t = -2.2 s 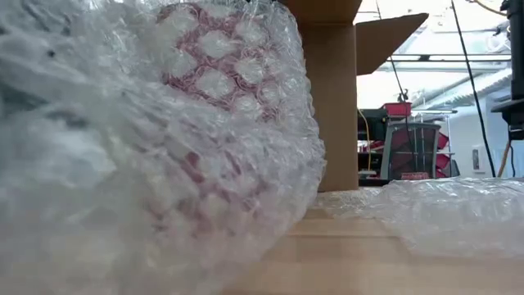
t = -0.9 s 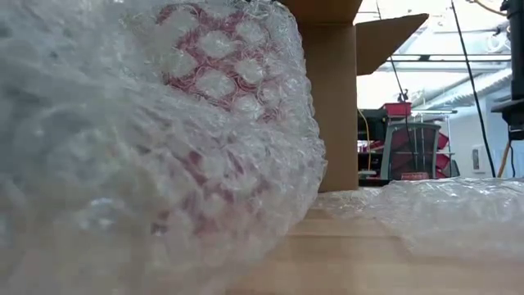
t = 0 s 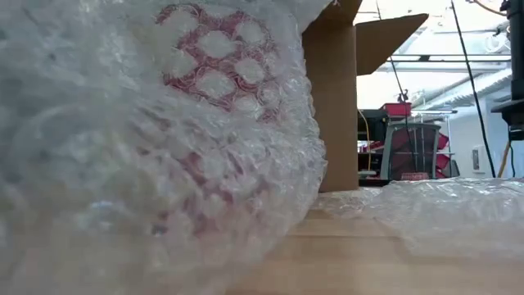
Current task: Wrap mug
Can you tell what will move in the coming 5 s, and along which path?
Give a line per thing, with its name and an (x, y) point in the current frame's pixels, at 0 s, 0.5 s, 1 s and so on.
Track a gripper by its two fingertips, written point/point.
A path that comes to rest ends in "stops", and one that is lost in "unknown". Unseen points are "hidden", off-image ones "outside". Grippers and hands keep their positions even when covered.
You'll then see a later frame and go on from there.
clear bubble wrap sheet: (149, 136) (165, 129) (170, 129) (174, 131) (183, 133) (174, 131) (157, 125) stops
black robot gripper: outside outside outside (268, 18)/(290, 18) (240, 37)/(250, 29) (224, 39)/(234, 31) (219, 37)/(229, 30) (211, 39)/(221, 31) outside outside outside

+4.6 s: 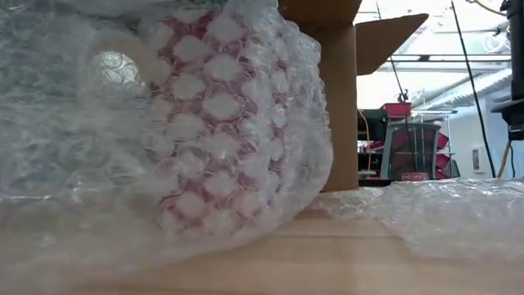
red and white patterned mug: (210, 122) (213, 121) (215, 122) (217, 123) (219, 123) (221, 124) (224, 124) (223, 125) (222, 125) (221, 125) (228, 124)
clear bubble wrap sheet: (154, 128) (156, 128) (156, 131) (156, 133) (157, 134) (160, 133) (163, 133) (164, 133) (164, 133) (164, 133) (171, 134)
black robot gripper: outside outside outside (220, 71)/(230, 62) (215, 84)/(226, 74) outside outside outside outside (232, 83)/(234, 69) (242, 79)/(231, 57)

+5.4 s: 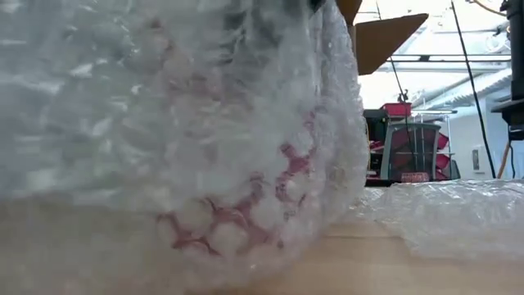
red and white patterned mug: (228, 123) (226, 120) (226, 118) (226, 118) (226, 118) (226, 118) (228, 118) (232, 119) (237, 119) (242, 119) (243, 119)
black robot gripper: (232, 59)/(255, 45) (229, 16)/(241, 10) outside outside outside outside outside (228, 81)/(235, 72) (264, 92)/(250, 72) (258, 62)/(266, 49) outside

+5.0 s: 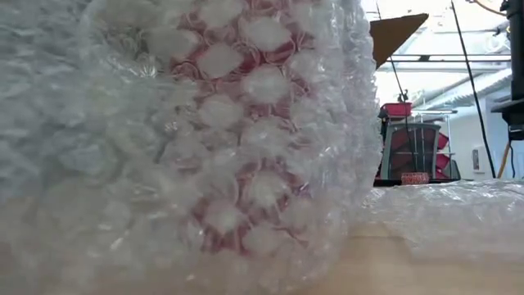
red and white patterned mug: (243, 119) (245, 119) (246, 119) (248, 119) (250, 119) (252, 119) (254, 119) (259, 120) (254, 119) (261, 120) (254, 119)
clear bubble wrap sheet: (183, 142) (195, 139) (207, 135) (222, 135) (239, 139) (240, 140) (216, 138) (193, 143) stops

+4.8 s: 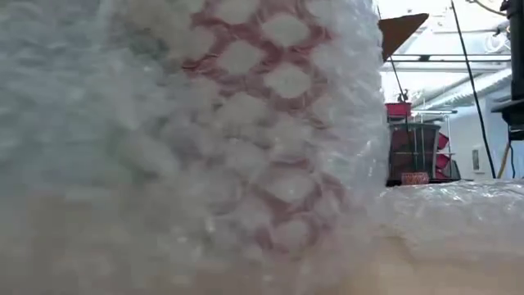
red and white patterned mug: (252, 119) (255, 119) (255, 119) (255, 119) (258, 119) (260, 120) (260, 120) (260, 120) (264, 120) stops
black robot gripper: outside outside outside outside outside outside (271, 89)/(281, 76) (263, 123)/(273, 108) (267, 138)/(277, 123) (263, 146)/(274, 130) (259, 152)/(270, 136)

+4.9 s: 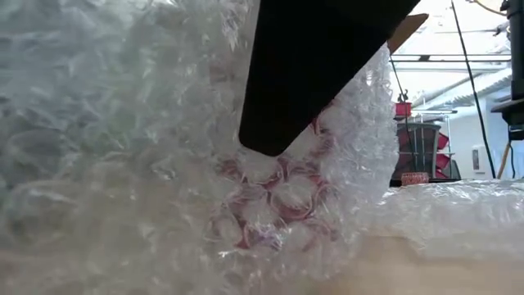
red and white patterned mug: (264, 120) (269, 120) (271, 120) (273, 120) (275, 120) stops
black robot gripper: (258, 152)/(269, 135) (263, 153)/(273, 137) (253, 160)/(265, 143) (251, 162)/(263, 145) (254, 161)/(265, 144) (255, 160)/(267, 143) outside outside (315, 5)/(303, 2) (298, 49)/(281, 40) outside

